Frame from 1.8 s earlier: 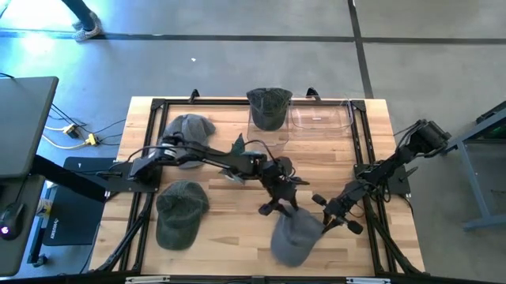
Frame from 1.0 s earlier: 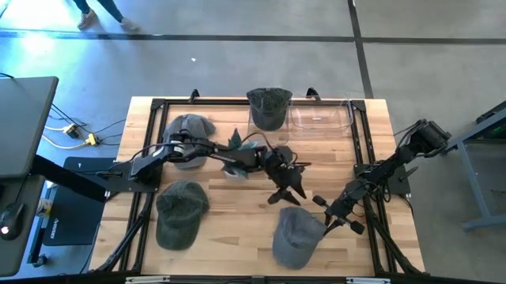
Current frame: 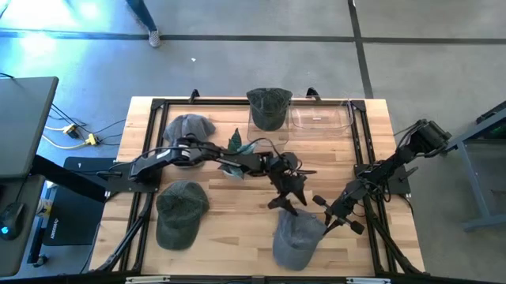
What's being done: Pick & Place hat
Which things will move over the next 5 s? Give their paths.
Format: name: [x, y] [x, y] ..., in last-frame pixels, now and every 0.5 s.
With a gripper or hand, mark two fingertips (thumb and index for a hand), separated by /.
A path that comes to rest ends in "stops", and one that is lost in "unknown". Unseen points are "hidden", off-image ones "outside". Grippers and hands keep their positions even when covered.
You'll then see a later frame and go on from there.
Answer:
gray baseball cap: [298, 238] [298, 241] [294, 243] [288, 245] [286, 243] [284, 242] [289, 238] [285, 232] [281, 214] [280, 205] [284, 207]
robot's left gripper: [305, 208]/[297, 217] [303, 219]/[293, 229] [300, 221]/[290, 231] [296, 225]/[284, 233] [295, 218]/[282, 224] [287, 240]/[272, 245] [294, 225]/[286, 231] [292, 217]/[292, 217] [286, 194]/[286, 195] [284, 193]/[283, 195] [288, 194]/[281, 208]
robot's right gripper: [323, 236]/[323, 236] [323, 236]/[323, 236] [318, 232]/[318, 232] [304, 234]/[304, 233] [307, 236]/[306, 236] [305, 222]/[305, 222] [308, 222]/[308, 222] [305, 220]/[303, 215] [294, 212]/[291, 201] [290, 199]/[290, 199] [290, 198]/[290, 198]

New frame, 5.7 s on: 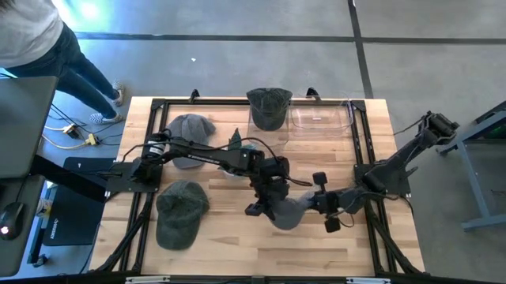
gray baseball cap: [289, 211] [290, 216] [286, 218] [281, 217] [279, 214] [278, 213] [282, 205] [302, 168] [314, 120] [315, 107] [313, 115]
robot's left gripper: [278, 215]/[274, 221] [280, 217]/[280, 217] [276, 210]/[276, 210] [274, 210]/[274, 211] [281, 204]/[281, 204] [284, 200]/[284, 200] [276, 191]/[272, 197] [268, 160]/[263, 169] [280, 91]/[278, 101] [269, 90]/[266, 99] [264, 103]/[261, 112]
robot's right gripper: [302, 208]/[302, 208] [308, 220]/[308, 219] [313, 232]/[306, 222] [311, 228]/[307, 222] [296, 222]/[291, 211] [292, 216]/[290, 209] [293, 212]/[293, 212] [307, 173]/[307, 172] [318, 109]/[318, 109] [317, 107]/[317, 106] [320, 117]/[320, 111]

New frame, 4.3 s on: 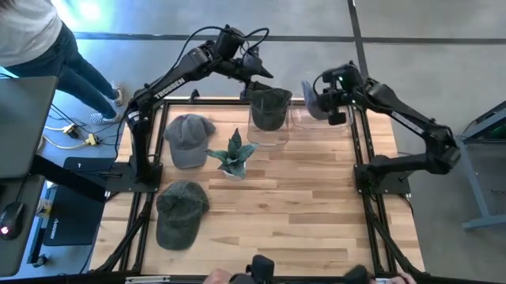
gray baseball cap: [317, 102] [313, 114] [313, 115] [314, 116] [314, 116] [314, 111] [316, 106] stops
hand on the left: [230, 280]/[223, 271] outside outside outside outside outside outside outside [210, 282]/[201, 280] [207, 282]/[199, 280] [206, 282]/[197, 280]
hand on the right: [373, 282]/[393, 277] outside outside outside outside outside outside outside [362, 282]/[368, 273] outside outside
robot's left gripper: [273, 79]/[271, 88] [268, 101]/[264, 110] [265, 99]/[263, 107] [264, 97]/[263, 105] [263, 98]/[262, 106] [262, 100]/[261, 108] [264, 102]/[263, 110] [262, 88]/[262, 97] [256, 89]/[255, 98] [252, 95]/[252, 105] [253, 95]/[252, 104]
robot's right gripper: [317, 100]/[317, 99] [317, 112]/[317, 110] [320, 122]/[321, 115] [321, 133]/[321, 132] [320, 122]/[321, 120] [320, 106]/[322, 98] [321, 91]/[325, 83] [323, 89]/[328, 81] [322, 86]/[325, 76] [330, 94]/[330, 84] [327, 96]/[328, 90]

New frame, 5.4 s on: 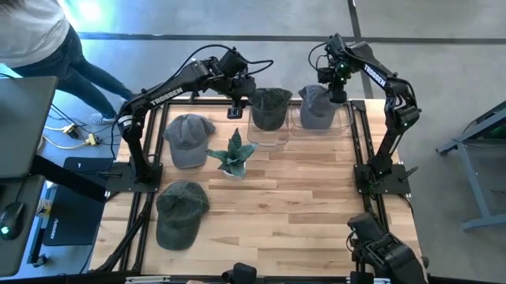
hand on the left: [206, 282]/[197, 281] [206, 282]/[197, 281] [206, 282]/[197, 281] [206, 282]/[197, 282] [206, 282]/[197, 282] outside [221, 282]/[226, 277] outside outside outside outside
robot's left gripper: [252, 95]/[252, 104] [252, 95]/[252, 104] [252, 95]/[252, 104] [252, 95]/[252, 104] [252, 95]/[252, 105] [255, 92]/[255, 101] [255, 83]/[258, 92] [249, 118]/[251, 130] [223, 178]/[225, 189] [214, 203]/[217, 214] [195, 186]/[199, 195]
robot's right gripper: [331, 92]/[331, 91] [329, 90]/[328, 88] [324, 93]/[324, 90] [329, 94]/[328, 91] [328, 93]/[327, 87] [325, 83]/[326, 74] [299, 105]/[300, 96] [281, 160]/[282, 154] [284, 189]/[283, 186] [286, 198]/[286, 197] [284, 182]/[284, 181]

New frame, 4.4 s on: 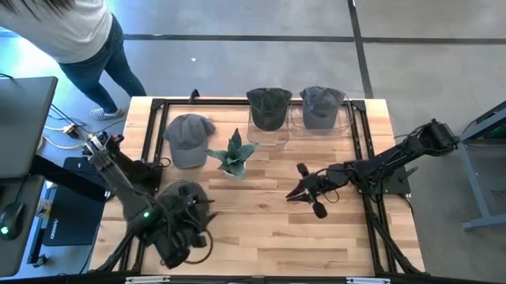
dark green baseball cap: [180, 215] [180, 215] [180, 215] [180, 215] [180, 215] [180, 215] [187, 216] [247, 195] [262, 195] [263, 193] [273, 198]
robot's left gripper: [215, 200]/[219, 211] [198, 191]/[202, 201] [184, 185]/[190, 192] [173, 199]/[176, 207] [171, 188]/[174, 204] [175, 185]/[179, 199] [187, 194]/[187, 195] [236, 201]/[236, 202] [269, 196]/[269, 197] [274, 203]/[274, 203] [275, 204]/[275, 204]
robot's right gripper: [287, 200]/[286, 198] [285, 188]/[285, 188] [275, 167]/[276, 166] [263, 175]/[263, 175] [269, 176]/[269, 176] [270, 173]/[270, 173] [287, 172]/[287, 172] [297, 176]/[297, 174] [297, 192]/[293, 177] [286, 192]/[280, 178] [283, 200]/[274, 188]

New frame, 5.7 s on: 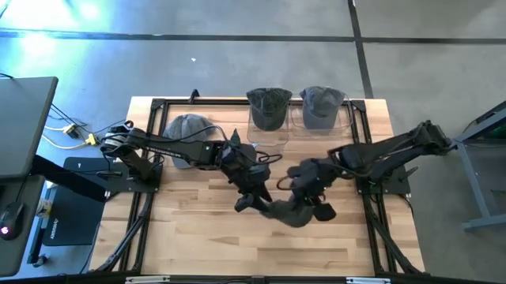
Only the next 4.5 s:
dark green baseball cap: [289, 207] [285, 205] [283, 209] [281, 213] [278, 210] [284, 215] [285, 217] [287, 216] [284, 216] [282, 216]
robot's left gripper: [271, 203]/[269, 212] [277, 189]/[278, 203] [282, 213]/[280, 220] [275, 214]/[274, 215] [278, 201]/[277, 201] [280, 201]/[280, 201] [283, 201]/[282, 202] [288, 204]/[282, 208] [278, 211]/[278, 211] [282, 208]/[282, 208]
robot's right gripper: [294, 209]/[294, 208] [290, 197]/[290, 197] [300, 194]/[299, 194] [308, 209]/[307, 208] [311, 215]/[302, 204] [324, 225]/[314, 221] [317, 220]/[316, 220] [309, 214]/[309, 214] [311, 216]/[311, 216] [309, 217]/[300, 210]

